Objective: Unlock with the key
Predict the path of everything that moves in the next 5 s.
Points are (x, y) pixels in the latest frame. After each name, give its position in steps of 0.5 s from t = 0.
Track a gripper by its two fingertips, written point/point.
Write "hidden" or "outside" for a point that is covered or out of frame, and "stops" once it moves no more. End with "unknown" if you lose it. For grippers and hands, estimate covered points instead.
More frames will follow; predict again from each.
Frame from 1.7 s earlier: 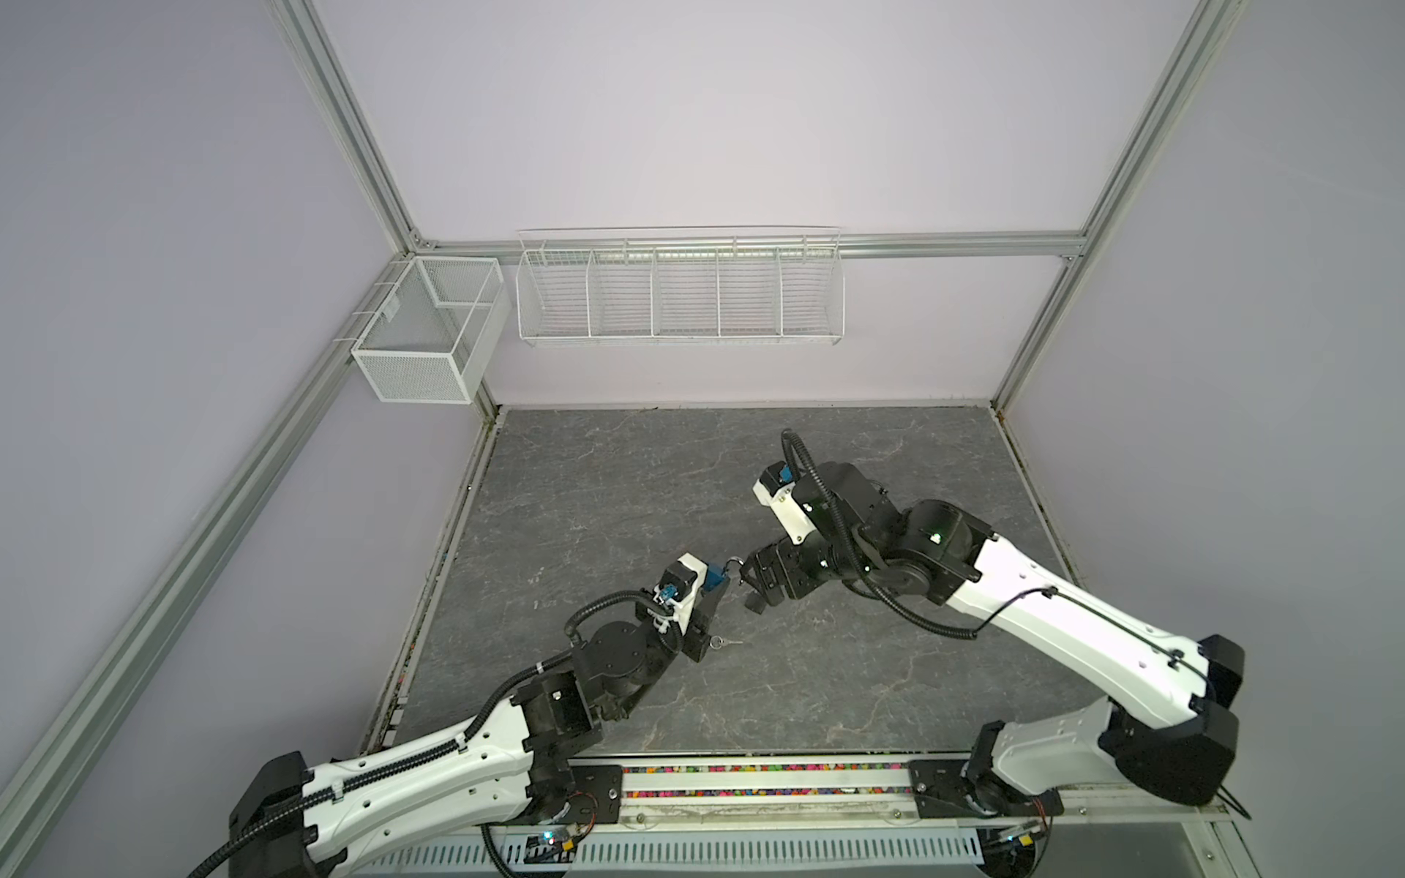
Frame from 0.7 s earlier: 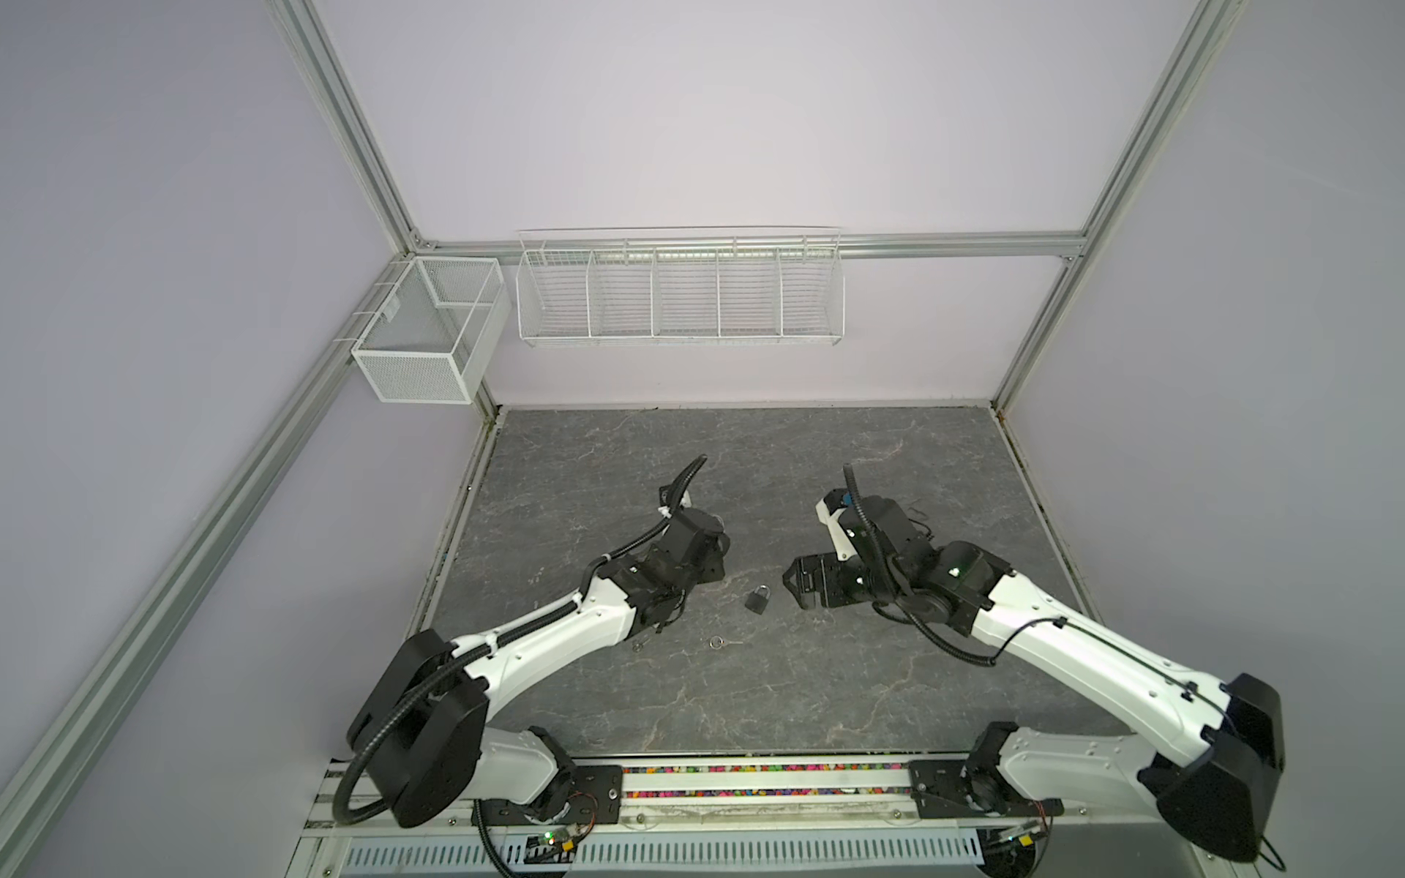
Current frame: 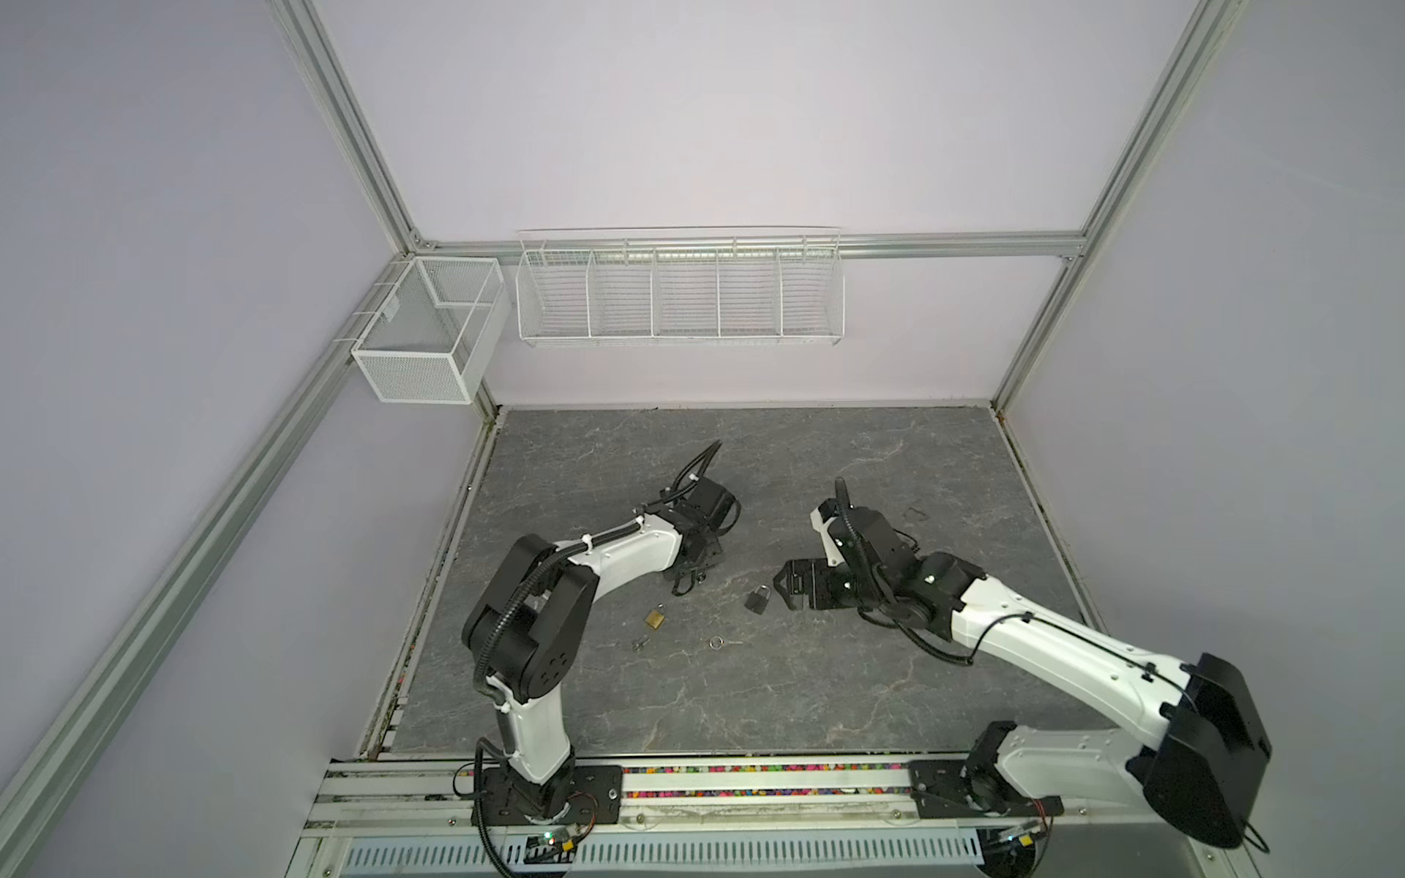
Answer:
left gripper: (692, 562)/(713, 571) (688, 562)/(719, 571) (679, 556)/(705, 567) (669, 549)/(687, 562) (645, 548)/(657, 565) (607, 557)/(618, 577) (601, 562)/(612, 582) stops
right gripper: (773, 579)/(790, 606) (771, 581)/(788, 608) (760, 591)/(773, 619) (748, 603)/(755, 633) (727, 621)/(733, 649) (702, 643)/(708, 665) (698, 643)/(705, 663) (715, 650)/(722, 672) (732, 656)/(738, 680) (749, 663)/(755, 689) (742, 667)/(749, 690)

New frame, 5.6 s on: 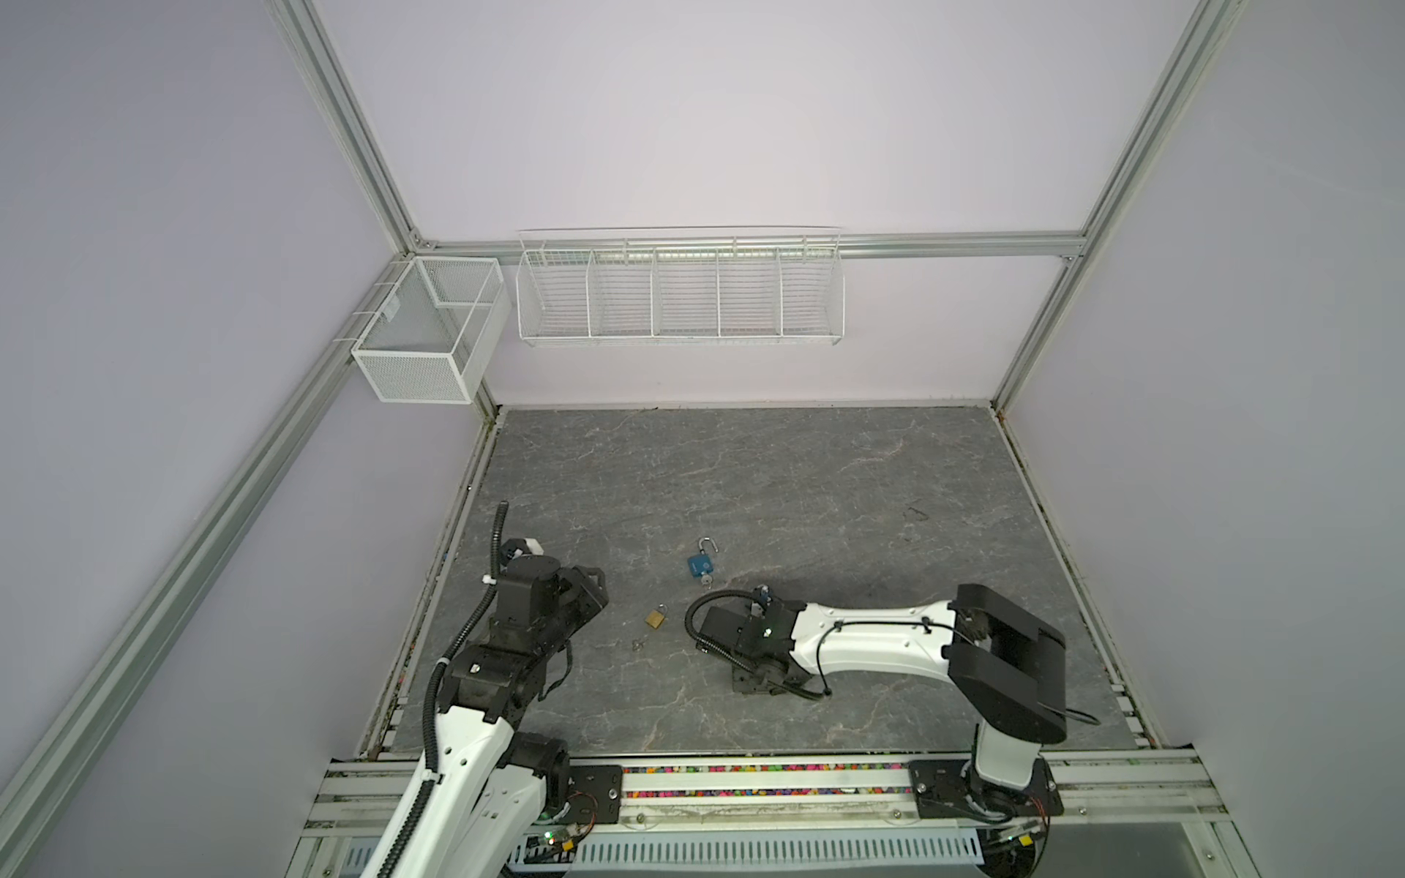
left gripper: (599, 573)/(608, 597) (604, 569)/(611, 594) (607, 566)/(613, 592) (608, 564)/(614, 591) (615, 564)/(620, 590) (623, 564)/(626, 590) (683, 566)/(689, 586) (722, 553)/(720, 578) (753, 542)/(744, 571) stops
right gripper: (733, 672)/(742, 691) (746, 669)/(756, 686) (753, 668)/(764, 682) (753, 669)/(764, 681) (759, 669)/(769, 679) (766, 669)/(775, 678) (797, 665)/(806, 674) (791, 650)/(806, 667) (785, 638)/(805, 660) (779, 633)/(801, 656) (773, 628)/(797, 652)

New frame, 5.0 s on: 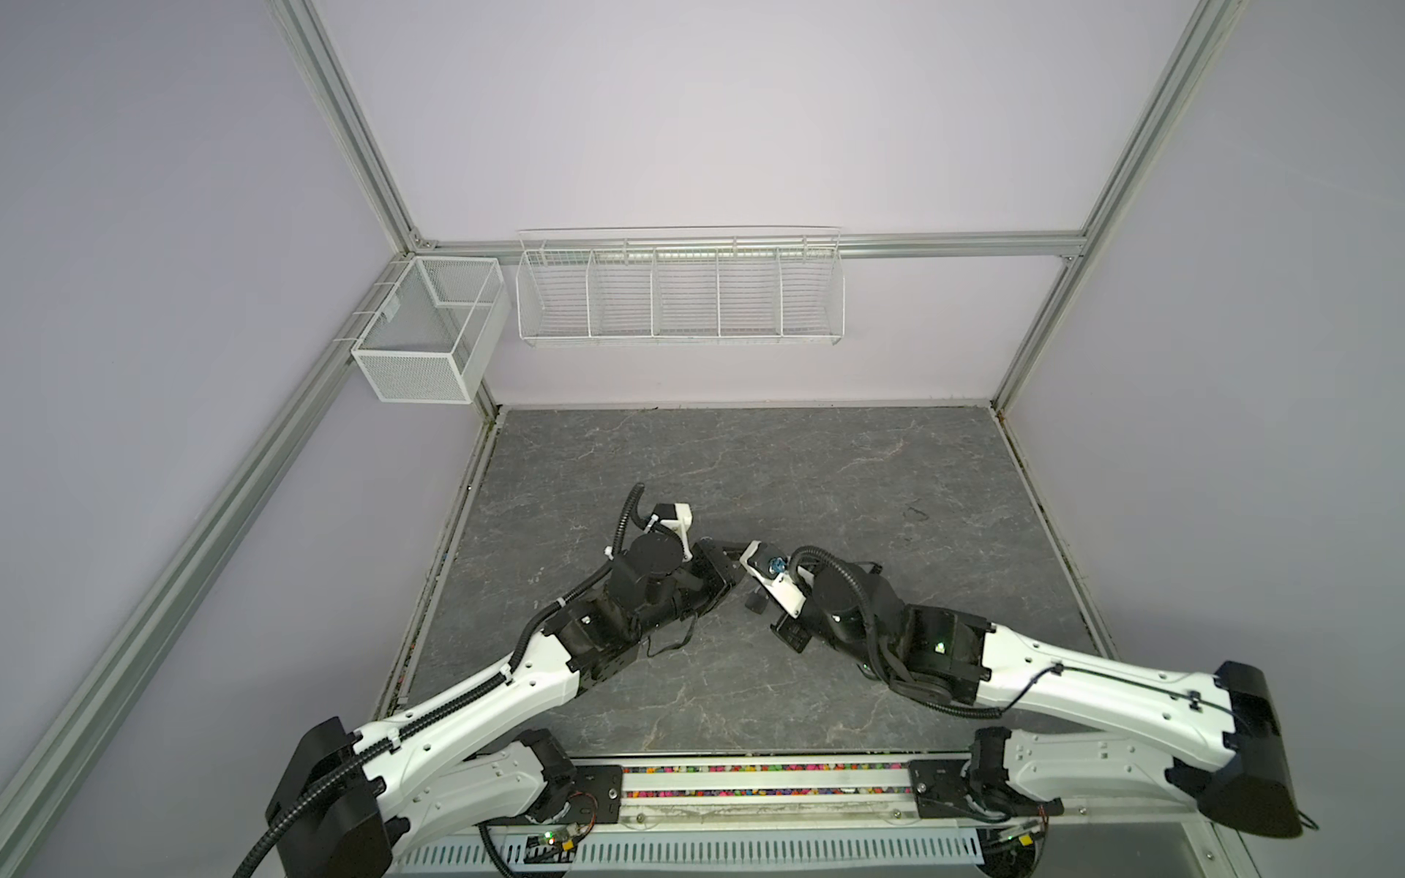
small silver key: hidden hidden hidden (760, 527) (773, 529) (774, 526) (775, 522) (775, 522) (776, 524) (784, 528) (801, 564)
left gripper: (753, 544)/(744, 571) (751, 546)/(744, 569) (756, 529)/(750, 551) (762, 507)/(757, 529) (775, 503)/(771, 527) (776, 504)/(772, 526) (777, 505)/(773, 525) (777, 505)/(773, 525) (766, 500)/(767, 521) (737, 495)/(757, 506) (738, 518)/(758, 528)
right gripper: (773, 628)/(797, 652) (771, 628)/(797, 652) (787, 589)/(792, 612) (808, 540)/(786, 562) (784, 538)/(777, 553) (783, 529)/(774, 542) (782, 522)/(771, 533) (782, 522)/(773, 531) (783, 528)/(777, 534) (791, 536)/(786, 543) (807, 571)/(804, 579)

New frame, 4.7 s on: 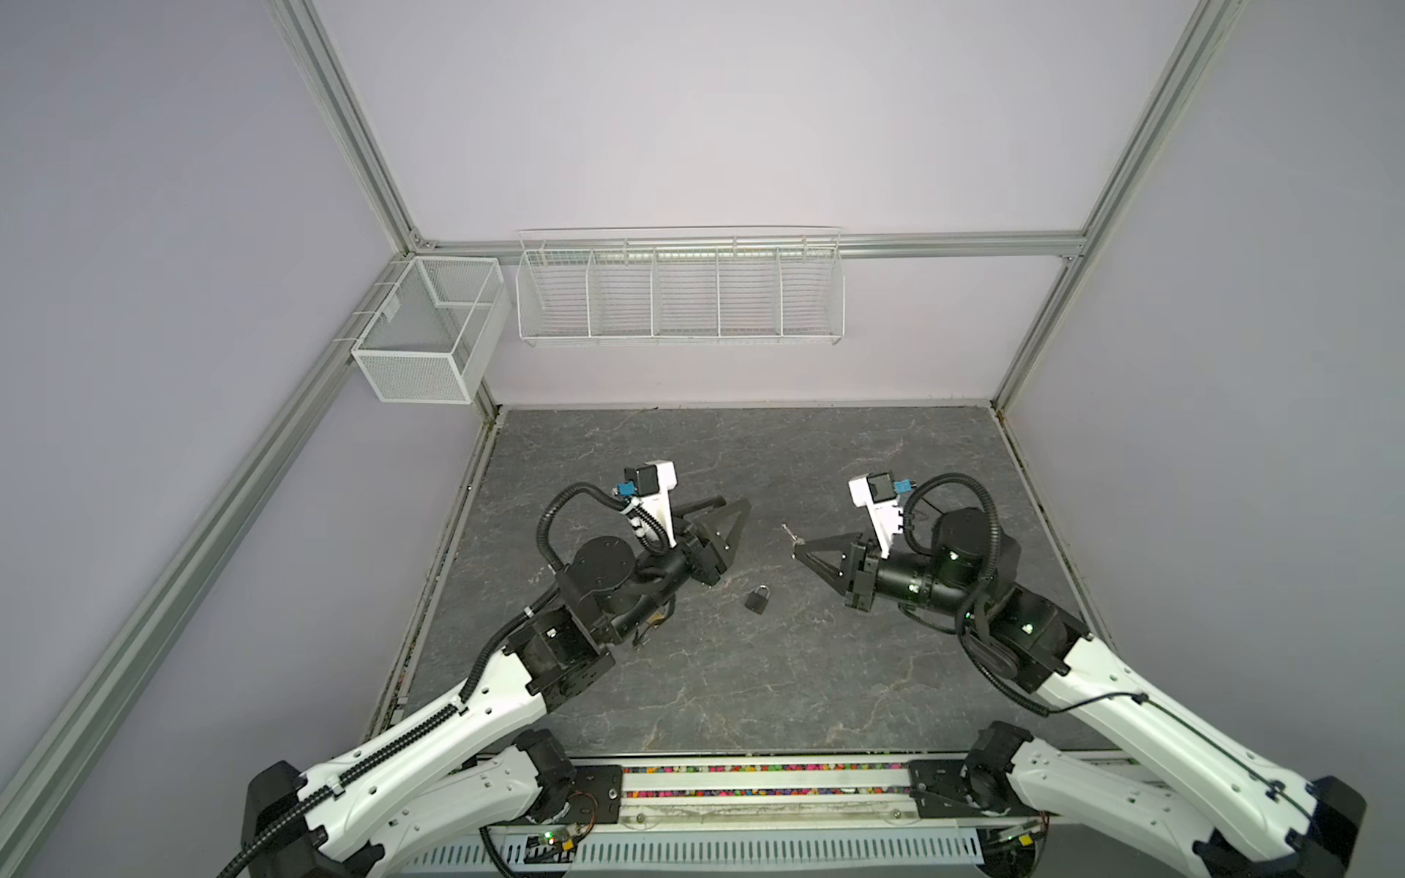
small silver key: (790, 533) (808, 584) (826, 611) (830, 619) (832, 619) (832, 619) (834, 619) (832, 619) (825, 617) (804, 613) (779, 606)
left gripper: (722, 498)/(749, 507) (749, 531)/(764, 542) (754, 577)/(780, 588) (752, 598)/(784, 609) (753, 601)/(784, 612) (755, 600)/(777, 609) (755, 599)/(773, 608) (755, 599)/(773, 608) (766, 585)/(782, 594) (758, 576)/(768, 589) (749, 574)/(757, 587)
right gripper: (797, 542)/(793, 549) (814, 590)/(812, 599) (831, 616)/(829, 623) (834, 623)/(832, 630) (836, 623)/(834, 630) (836, 625)/(834, 632) (838, 626)/(836, 632) (837, 624)/(835, 630) (829, 622)/(825, 628) (810, 618)/(806, 624) (786, 612)/(782, 618)

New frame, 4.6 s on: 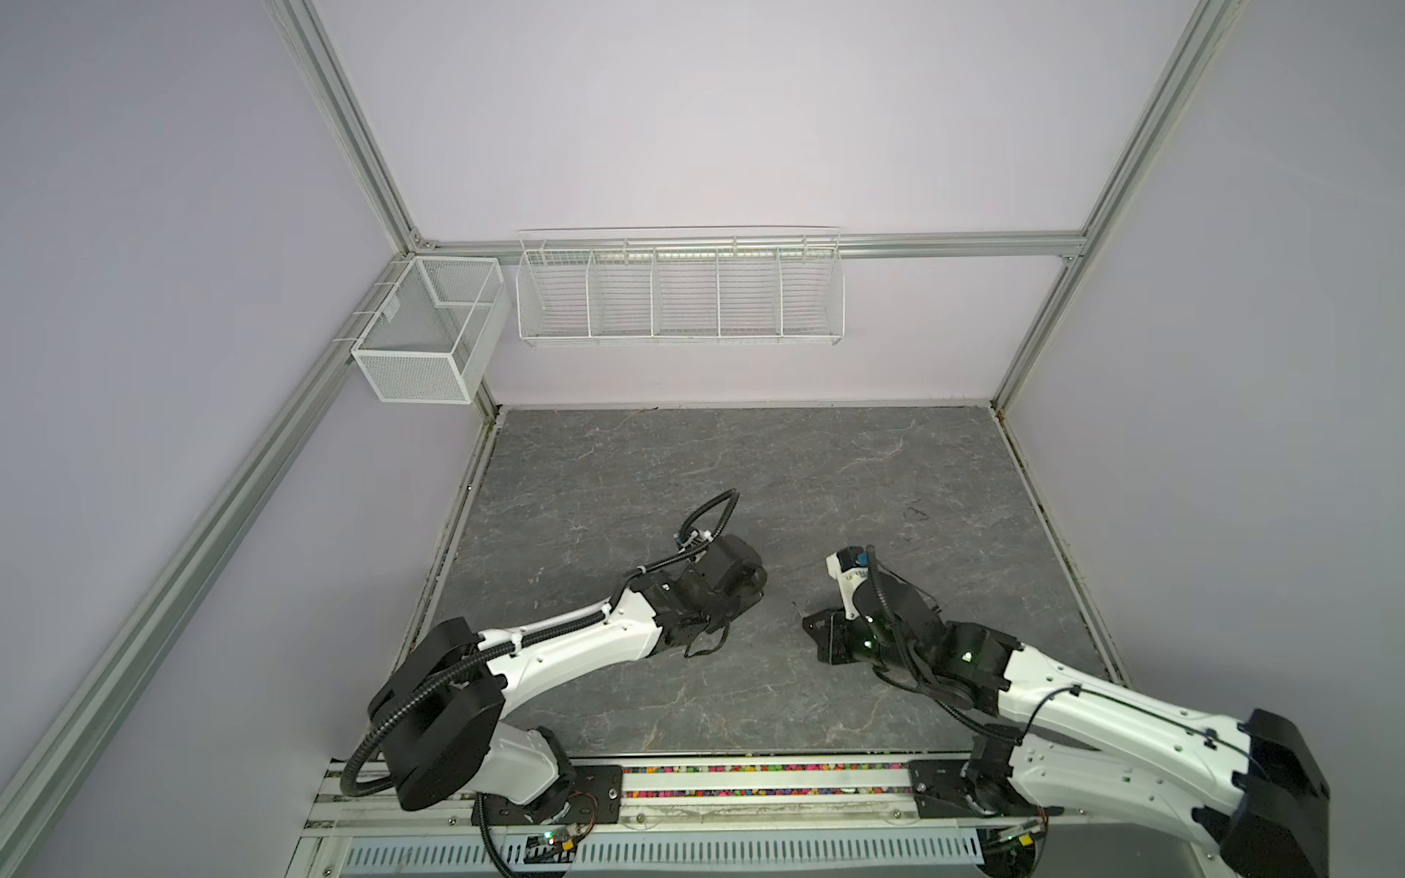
small silver key: (799, 612) (775, 605) (750, 598) (754, 596) (756, 594) (753, 588) (751, 586) (751, 584) (747, 583) (738, 577) (738, 575)
left gripper: (755, 575)/(764, 588) (748, 574)/(755, 587) (740, 573)/(747, 586) (744, 571)/(751, 584) (744, 571)/(751, 584) (742, 569)/(749, 582) (740, 567)/(747, 580) (740, 565)/(746, 579) (736, 562)/(743, 577) (727, 558)/(733, 573) (724, 555)/(731, 571)
right gripper: (806, 617)/(801, 623) (781, 610)/(777, 617) (757, 604)/(752, 611) (760, 601)/(756, 607) (763, 598)/(758, 605) (760, 593)/(755, 599) (758, 591)/(753, 597) (757, 589)/(755, 595) (754, 587)/(751, 594) (746, 582)/(742, 588) (746, 579)/(742, 586)

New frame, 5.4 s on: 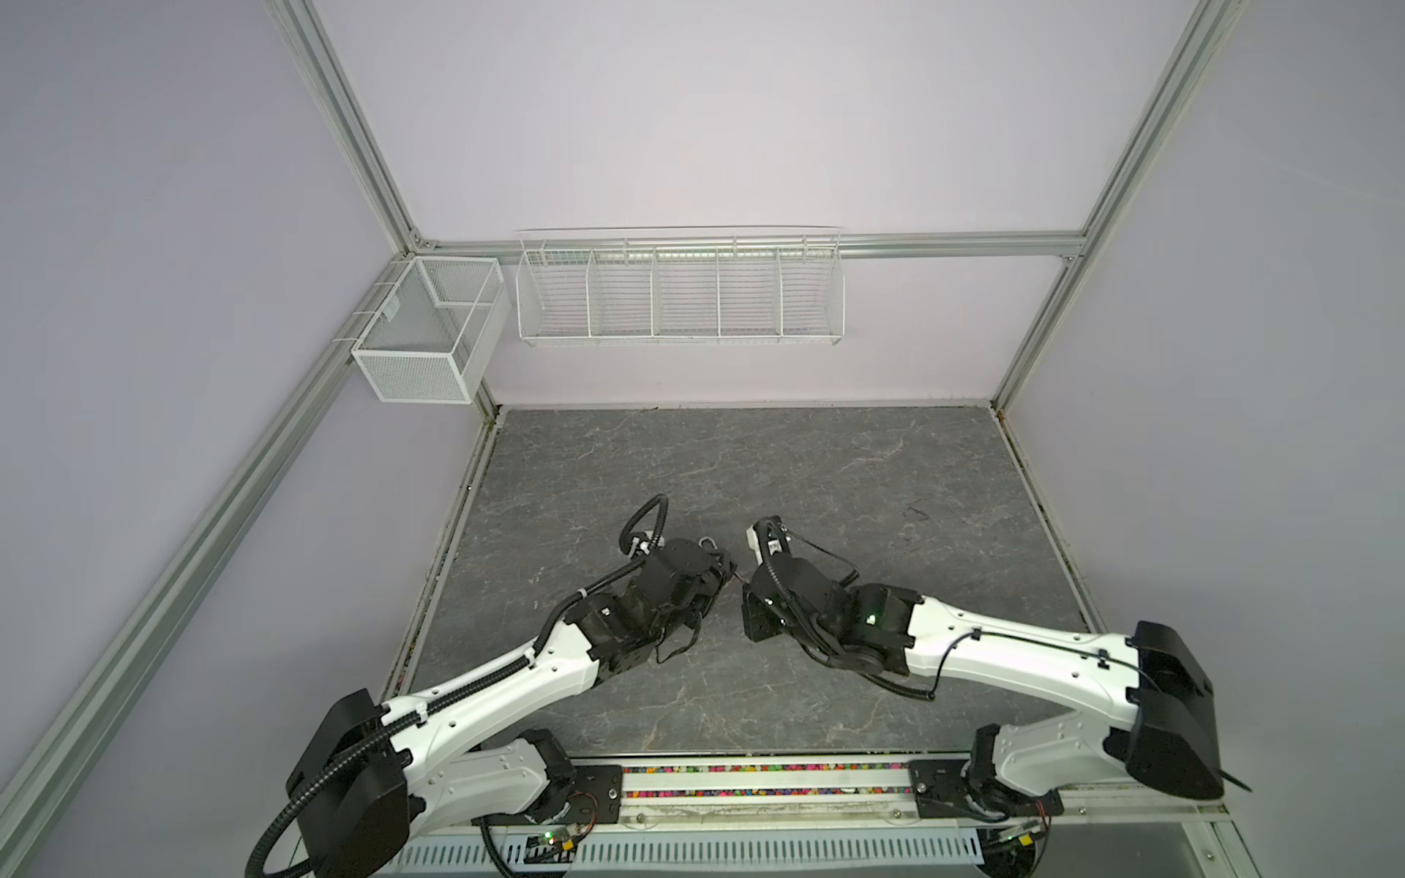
black padlock: (724, 564) (718, 560) (718, 560) (718, 557) (719, 553) (720, 550) (720, 549) (721, 543) (725, 531) (728, 521) (725, 519)
small silver key: (738, 577) (729, 573) (727, 573) (728, 570) (730, 566) (730, 563) (729, 562) (730, 557) (734, 543) stops
left gripper: (724, 555)/(731, 571) (718, 553)/(725, 567) (718, 553)/(724, 566) (718, 550)/(724, 563) (719, 546)/(726, 559) (719, 543)/(727, 556) (718, 542)/(727, 555) (718, 536)/(728, 550) (721, 521)/(732, 536) (724, 510)/(735, 526) (719, 509)/(734, 523)
right gripper: (746, 582)/(742, 588) (736, 578)/(732, 586) (734, 577)/(729, 586) (735, 574)/(730, 582) (737, 570)/(732, 578) (736, 565)/(732, 573) (735, 562)/(731, 571) (737, 557)/(732, 565) (740, 543)/(736, 550) (744, 534)/(739, 541) (746, 529)/(741, 537)

